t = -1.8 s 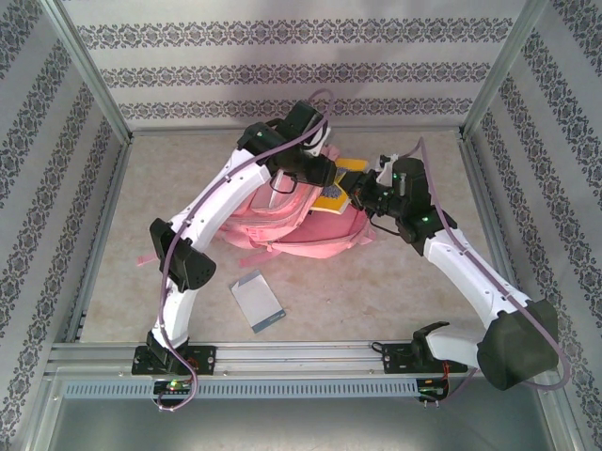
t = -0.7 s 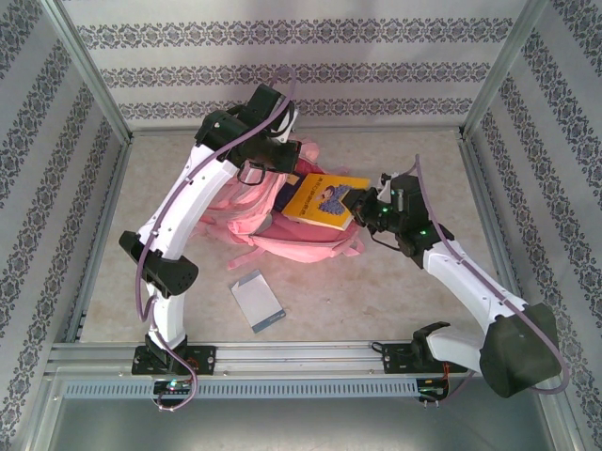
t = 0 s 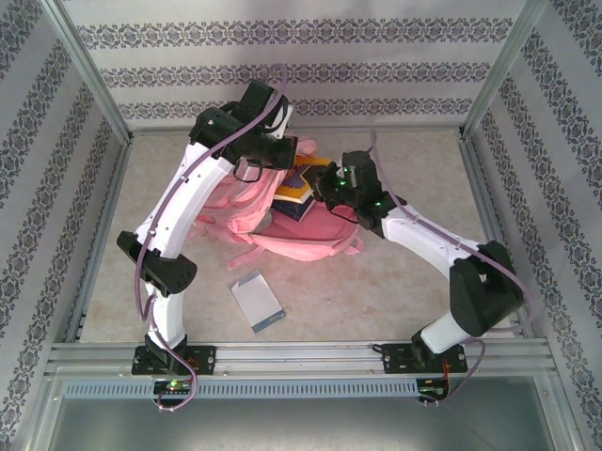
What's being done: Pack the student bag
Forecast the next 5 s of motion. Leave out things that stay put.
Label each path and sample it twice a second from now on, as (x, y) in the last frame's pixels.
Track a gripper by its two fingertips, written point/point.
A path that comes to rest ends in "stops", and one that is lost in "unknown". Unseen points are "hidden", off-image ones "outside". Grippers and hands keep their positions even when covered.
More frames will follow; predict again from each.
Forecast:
pink backpack: (274, 202) (273, 201) (265, 192) stops
yellow book: (292, 179) (275, 181) (267, 176) (271, 178) hidden hidden hidden hidden hidden hidden hidden
robot's left gripper: (288, 159)/(289, 160) (287, 158)/(288, 158) (281, 148)/(281, 148) (288, 148)/(288, 148) (285, 175)/(302, 172) (229, 265)/(249, 256) (234, 263)/(253, 255) (239, 265)/(258, 258) (241, 272)/(259, 263) (234, 283)/(252, 272) (234, 295)/(250, 282)
robot's right gripper: (302, 175)/(304, 179) (276, 179)/(280, 184) (268, 167)/(286, 179) (308, 204)/(325, 206) (304, 252)/(319, 246) (272, 283)/(284, 276) (278, 309)/(290, 302) (276, 337)/(280, 334) (276, 307)/(279, 305) (284, 284)/(296, 279) (286, 297)/(300, 297)

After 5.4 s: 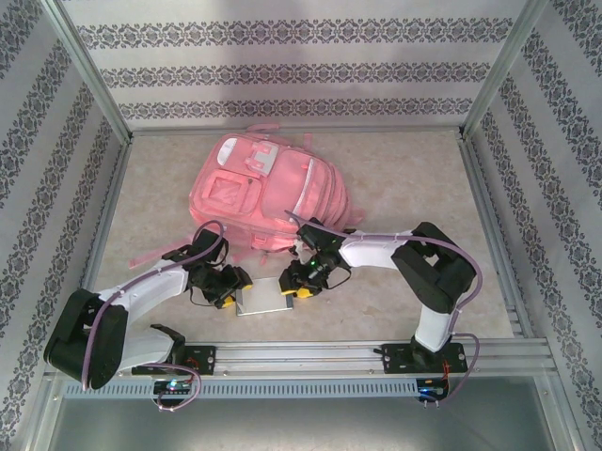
robot's left gripper: (236, 299)/(250, 288) (236, 299)/(247, 289) (236, 299)/(247, 290) (236, 299)/(247, 290) (236, 300)/(247, 290) (237, 297)/(241, 294) (241, 290)/(241, 290) (250, 279)/(250, 279) (250, 272)/(250, 272) (232, 298)/(244, 288) (236, 297)/(247, 290)

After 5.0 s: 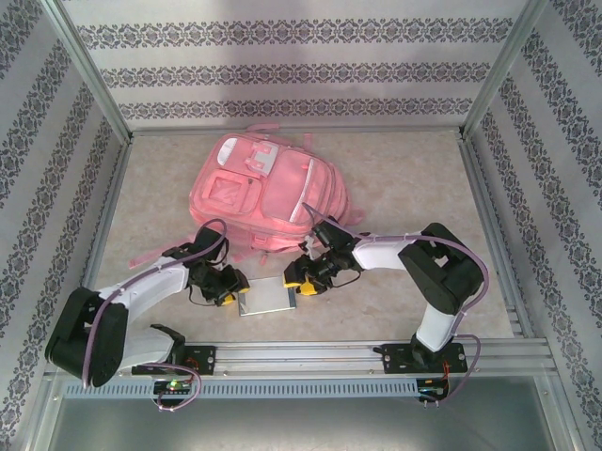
white notepad with grey ends: (266, 295) (267, 295) (267, 294) (266, 293) (266, 292) (265, 291) (263, 292) (263, 289) (263, 285) (266, 278) (271, 268)
robot's left gripper: (235, 297)/(246, 290) (241, 294)/(246, 291) (242, 297)/(247, 294) (244, 294)/(247, 292) (260, 278)/(266, 274) (258, 280)/(269, 274) (256, 287)/(262, 283) (257, 283)/(259, 282) (261, 270)/(262, 270) stops
robot's right gripper: (284, 286)/(296, 292) (282, 286)/(294, 293) (283, 287)/(294, 293) (283, 287)/(295, 293) (282, 286)/(294, 293) (282, 286)/(294, 293) (280, 286)/(292, 293) (282, 283)/(295, 291) (284, 281)/(293, 288) (284, 277)/(290, 285) (286, 274)/(287, 276)

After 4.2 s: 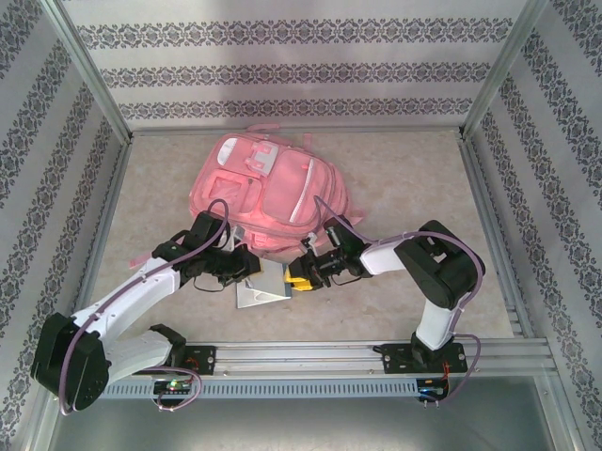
white notepad with grey ends: (263, 284) (268, 274) (273, 264) (278, 253) (283, 234) (289, 215) (292, 209) (307, 202) (333, 214) (362, 229) (371, 232)
robot's left gripper: (261, 271)/(262, 270) (263, 268)/(264, 267) (246, 269)/(262, 260) (245, 270)/(264, 256) (261, 236)/(273, 221) (270, 211)/(271, 209) (270, 209)/(270, 207) (268, 212)/(273, 202) (281, 191)/(295, 185) (307, 191)/(314, 190) (303, 179)/(303, 179)
robot's right gripper: (285, 279)/(290, 285) (283, 274)/(288, 281) (293, 267)/(294, 269) (295, 247)/(297, 248) (308, 221)/(309, 223) (312, 215)/(316, 224) (298, 210)/(301, 219) (302, 204)/(303, 207) (368, 217)/(372, 219) (382, 237)/(386, 239) (381, 233)/(385, 235)

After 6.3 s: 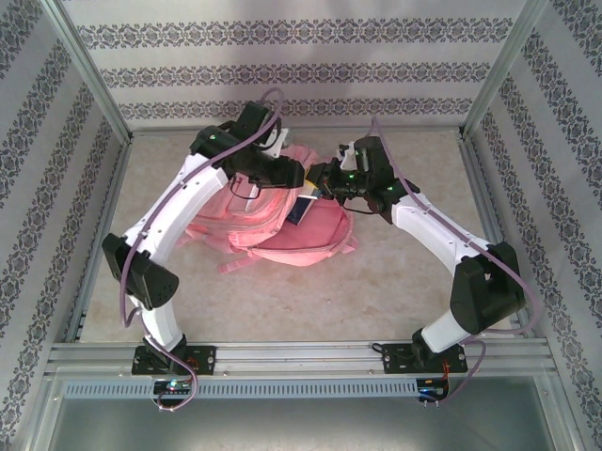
pink backpack: (268, 204) (269, 203) (270, 202) (270, 202) (269, 202) (268, 202) (270, 204) (280, 207) (288, 207) stops
white notepad with grey ends: (310, 185) (306, 190) (302, 194) (298, 197) hidden hidden hidden hidden hidden hidden hidden
robot's left gripper: (284, 183)/(300, 183) (292, 182)/(292, 182) (280, 171)/(281, 171) (277, 169)/(277, 169) (272, 165)/(273, 165) (270, 162)/(270, 162) (305, 188)/(306, 188) (347, 206)/(352, 205) (319, 184)/(336, 179) (243, 190)/(260, 181) (230, 199)/(247, 189)
robot's right gripper: (303, 178)/(305, 182) (302, 181)/(305, 184) (310, 202)/(313, 205) (304, 196)/(307, 199) (268, 172)/(279, 184) (284, 172)/(302, 182) (346, 221)/(361, 223) (339, 249)/(353, 248) (309, 282)/(325, 277) (291, 284)/(310, 278) (289, 272)/(302, 270)

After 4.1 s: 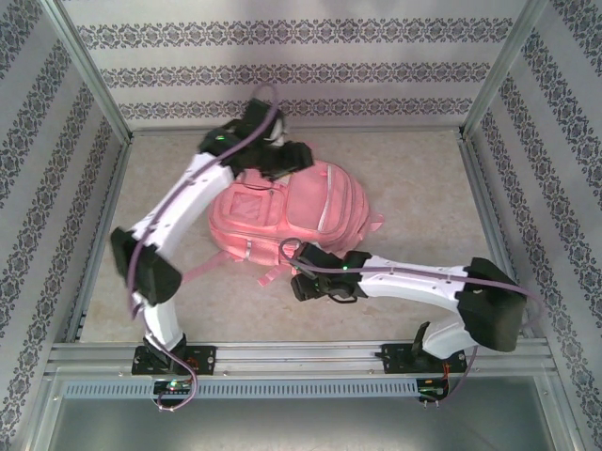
pink backpack: (288, 207) (289, 206) (289, 206) (291, 206) (292, 206) (291, 201) (289, 195) (291, 191) stops
robot's left gripper: (294, 172)/(311, 165) (237, 193)/(253, 184) (227, 205)/(244, 195) (222, 262)/(238, 247) (235, 257)/(246, 245) (234, 248)/(235, 247) (226, 236)/(227, 235) (222, 214)/(237, 202) (247, 242)/(256, 231) (264, 237)/(267, 231) (258, 234)/(258, 234)
robot's right gripper: (301, 286)/(317, 280) (290, 282)/(308, 277) (295, 267)/(301, 267) (305, 271)/(305, 271) (303, 272)/(304, 272) (314, 270)/(314, 270) (335, 261)/(335, 261) (288, 260)/(288, 260) (283, 263)/(283, 262) (280, 262)/(281, 262) (292, 268)/(292, 268)

